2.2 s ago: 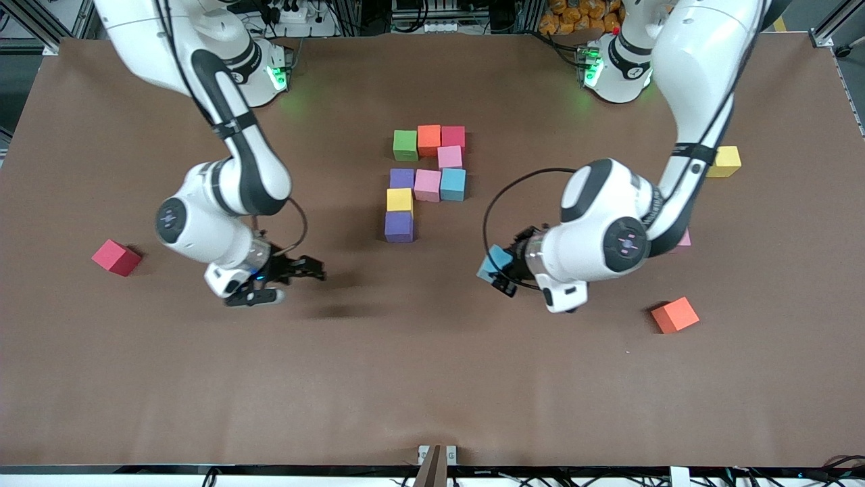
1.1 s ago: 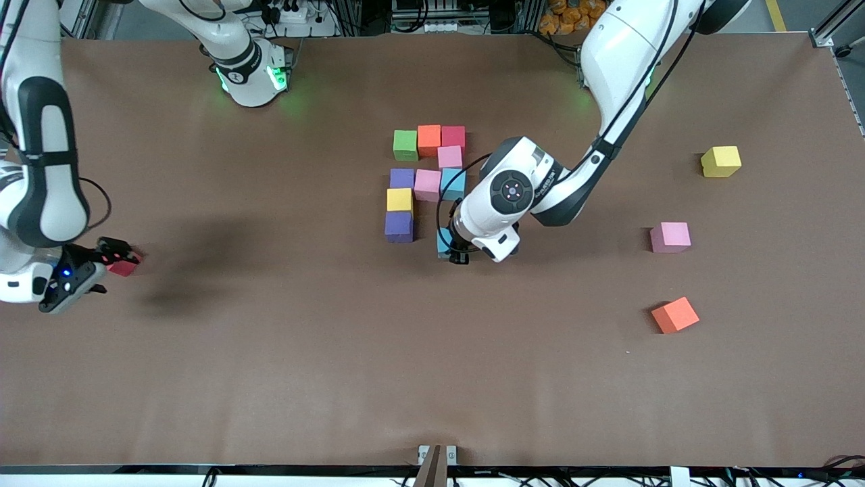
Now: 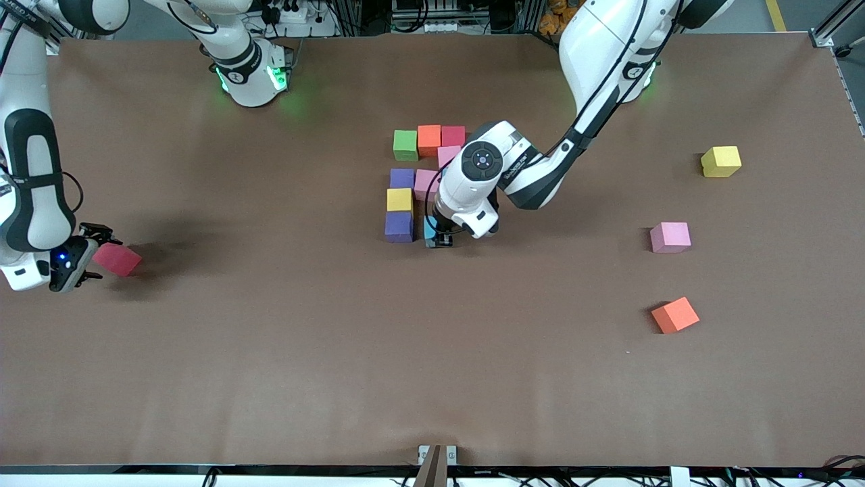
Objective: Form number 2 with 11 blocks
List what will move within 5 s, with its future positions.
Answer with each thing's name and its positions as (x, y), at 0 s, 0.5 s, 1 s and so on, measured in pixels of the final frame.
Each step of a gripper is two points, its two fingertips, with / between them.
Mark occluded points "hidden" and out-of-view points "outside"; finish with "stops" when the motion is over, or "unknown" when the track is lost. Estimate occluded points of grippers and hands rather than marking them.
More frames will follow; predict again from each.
red block: (116, 257) (116, 257) (117, 258) (118, 262) (119, 268) (138, 281) (186, 296) (243, 299) (281, 296) (304, 291) (333, 283)
robot's left gripper: (436, 239)/(435, 220) (433, 239)/(432, 220) (428, 239)/(427, 220) (425, 236)/(425, 218) (421, 232)/(421, 214) (421, 233)/(421, 215) (421, 236)/(421, 213) (420, 239)/(421, 213) (419, 244)/(420, 218) (418, 243)/(419, 218) (435, 247)/(441, 220)
robot's right gripper: (99, 274)/(118, 243) (101, 269)/(120, 240) (103, 267)/(124, 241) (112, 268)/(130, 246) (116, 268)/(130, 250) (121, 287)/(135, 268) (181, 305)/(195, 285) (241, 307)/(253, 286) (274, 304)/(286, 282) (296, 299)/(308, 278) (324, 291)/(333, 269)

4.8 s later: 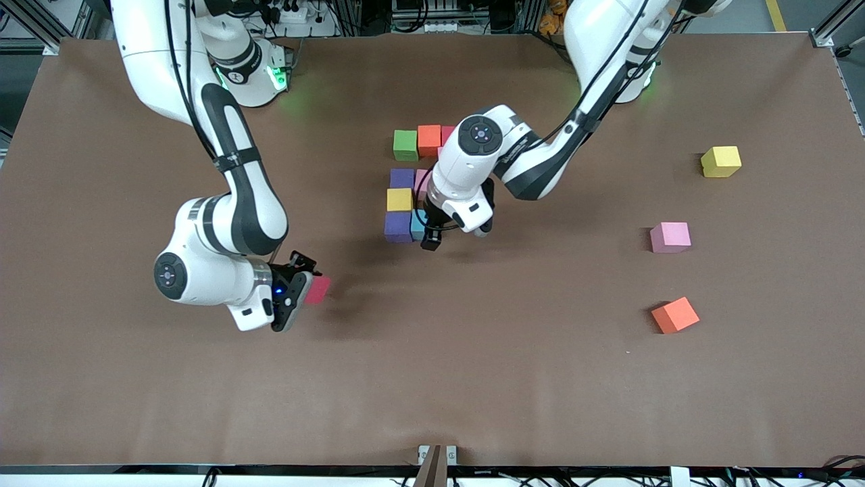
red block: (314, 288) (361, 274) (407, 258) hidden (451, 227) stops
robot's left gripper: (425, 245)/(428, 219) (450, 250)/(459, 224) (498, 267)/(516, 242) (536, 260)/(567, 242) (594, 263)/(630, 250) (616, 258)/(654, 245) (636, 252)/(676, 241) (653, 240)/(694, 229) (687, 234)/(728, 224) (715, 230)/(757, 221) (727, 221)/(769, 211)
robot's right gripper: (309, 296)/(320, 274) (355, 284)/(364, 261) (405, 266)/(411, 242) (438, 247)/(442, 223) (460, 230)/(461, 207) (456, 230)/(456, 209) (451, 235)/(452, 214) (451, 237)/(452, 217) (448, 242)/(451, 213) (442, 243)/(446, 211) (416, 235)/(427, 198)

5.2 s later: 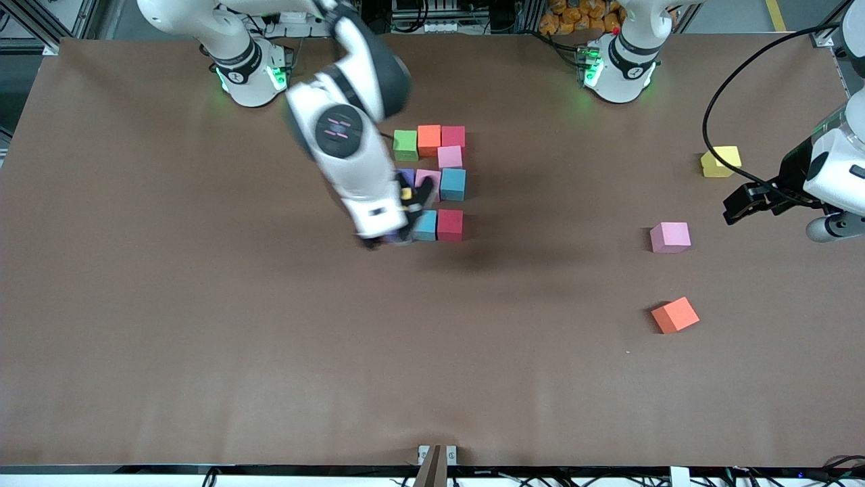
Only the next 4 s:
robot's left gripper: (728, 220)/(770, 211) (722, 213)/(765, 204) (713, 191)/(758, 186) (714, 176)/(761, 175) (721, 164)/(768, 163) stops
robot's right gripper: (378, 241)/(398, 204) (216, 269)/(258, 238) (117, 262)/(168, 257) (77, 244)/(125, 247) (65, 238)/(115, 244) (60, 211)/(114, 215) (74, 196)/(127, 199) (88, 180)/(140, 182) (88, 175)/(141, 176)

